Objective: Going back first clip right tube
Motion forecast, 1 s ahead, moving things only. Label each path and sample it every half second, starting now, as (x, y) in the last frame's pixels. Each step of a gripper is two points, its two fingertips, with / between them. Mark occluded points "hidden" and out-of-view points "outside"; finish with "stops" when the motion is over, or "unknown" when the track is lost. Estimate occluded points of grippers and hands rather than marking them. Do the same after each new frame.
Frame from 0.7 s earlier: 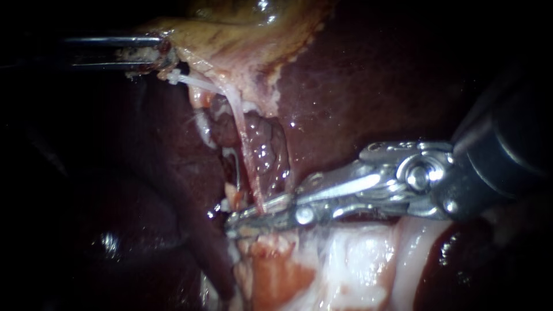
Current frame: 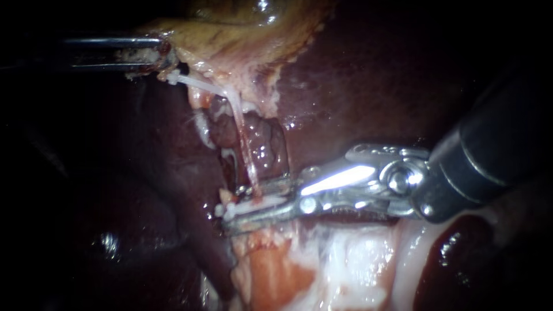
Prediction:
right gripper: (228, 206)/(224, 228) (277, 174)/(269, 220) (321, 153)/(316, 208)

